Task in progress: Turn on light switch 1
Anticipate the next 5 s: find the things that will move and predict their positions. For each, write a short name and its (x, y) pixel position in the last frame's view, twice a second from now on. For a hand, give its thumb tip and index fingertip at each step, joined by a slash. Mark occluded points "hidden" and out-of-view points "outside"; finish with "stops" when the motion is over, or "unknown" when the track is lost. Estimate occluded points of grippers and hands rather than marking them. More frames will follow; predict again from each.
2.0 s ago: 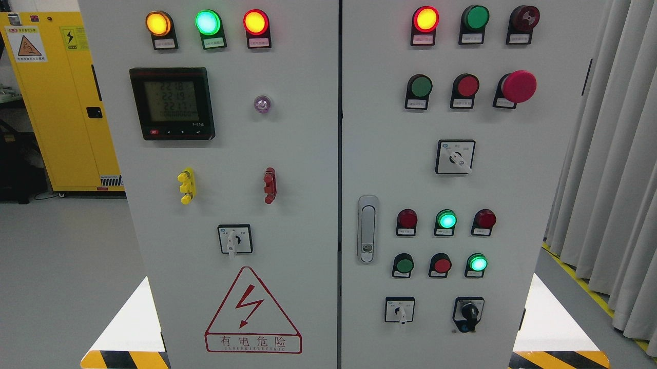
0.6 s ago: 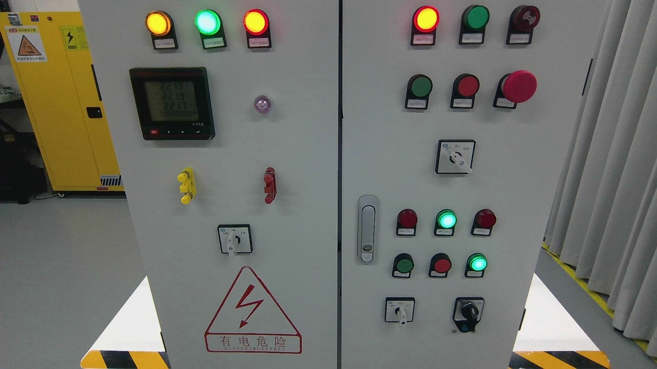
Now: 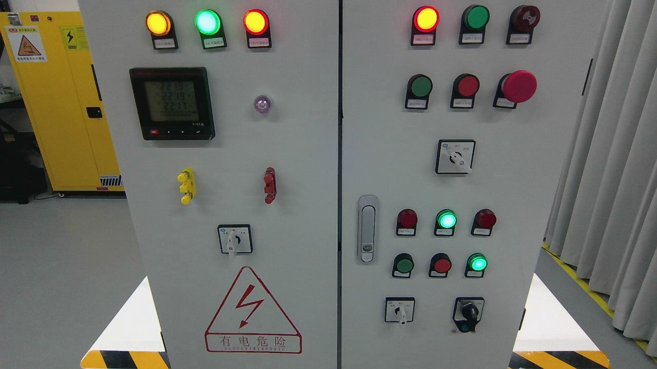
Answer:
grey robot hand: outside outside outside outside (247, 304)/(238, 307) (249, 290)/(238, 294) (242, 278)/(230, 282) (236, 268)/(225, 272) (234, 260)/(222, 266) (231, 253)/(219, 258) (231, 249)/(220, 255)

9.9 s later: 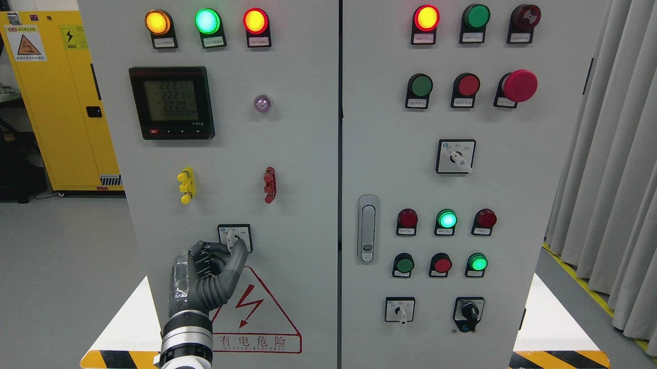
grey robot hand: (240, 241)/(228, 250) (238, 240)/(227, 250) (237, 239)/(226, 251) (235, 238)/(226, 251) (237, 238)/(227, 251) (239, 238)/(228, 251) (241, 241)/(231, 254) (238, 253)/(228, 268) (226, 288)/(217, 301) outside outside

